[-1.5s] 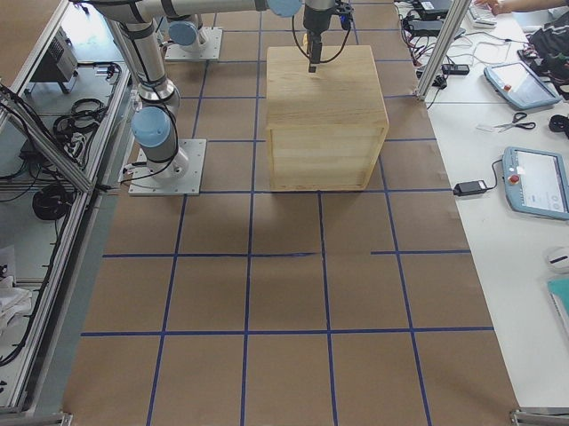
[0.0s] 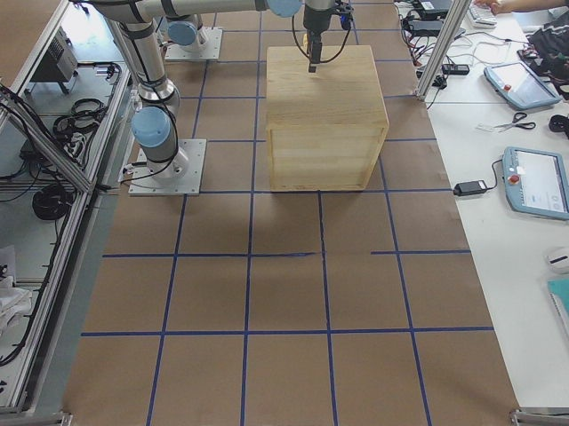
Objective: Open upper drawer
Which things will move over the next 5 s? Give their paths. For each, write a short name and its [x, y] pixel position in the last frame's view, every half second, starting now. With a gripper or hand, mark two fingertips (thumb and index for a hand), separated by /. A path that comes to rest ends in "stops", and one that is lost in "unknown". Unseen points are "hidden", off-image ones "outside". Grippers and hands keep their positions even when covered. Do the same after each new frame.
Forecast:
robot's left gripper: outside outside outside outside/[316, 1] [320, 18]/[326, 27] [328, 34]/[333, 40] [328, 45]/[333, 51] [324, 54]/[330, 60] [322, 56]/[328, 62] [322, 61]/[328, 66] [323, 62]/[327, 68]

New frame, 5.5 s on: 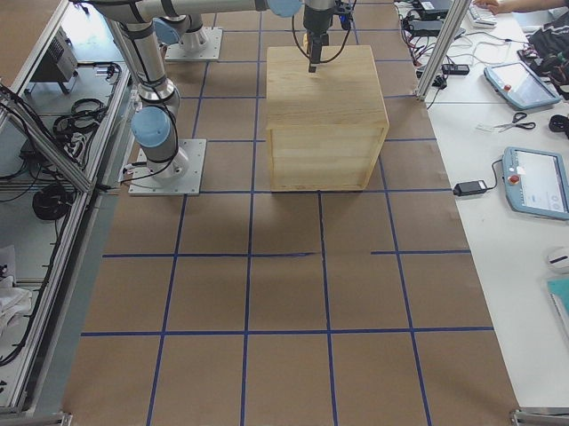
wooden upper drawer: hidden hidden hidden [317, 57] [317, 50] [317, 43] stops
human hand: [480, 4]/[472, 3] [480, 4]/[472, 3] [480, 4]/[472, 3] [481, 4]/[473, 4] [481, 4]/[473, 4] [480, 4]/[472, 4] [480, 4]/[472, 4] [481, 4]/[473, 4] [483, 4]/[475, 3] [484, 4]/[477, 2] [500, 6]/[494, 8]
robot's left gripper: [324, 58]/[326, 65] [323, 56]/[324, 64] [325, 48]/[327, 55] [327, 39]/[330, 46] [327, 33]/[332, 40] [326, 28]/[332, 34] [323, 17]/[329, 23] outside outside stops

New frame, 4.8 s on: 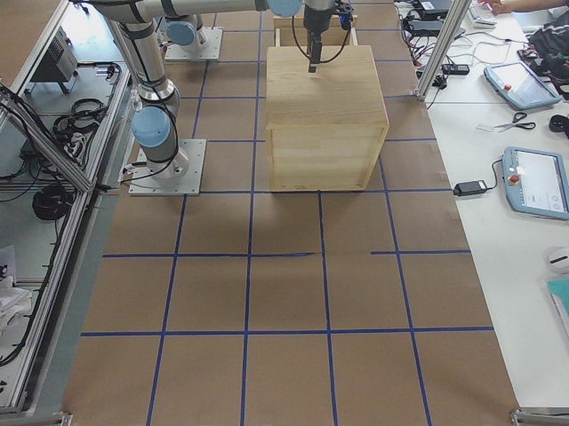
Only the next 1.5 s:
human hand: [485, 4]/[478, 2] [519, 10]/[515, 16] outside outside

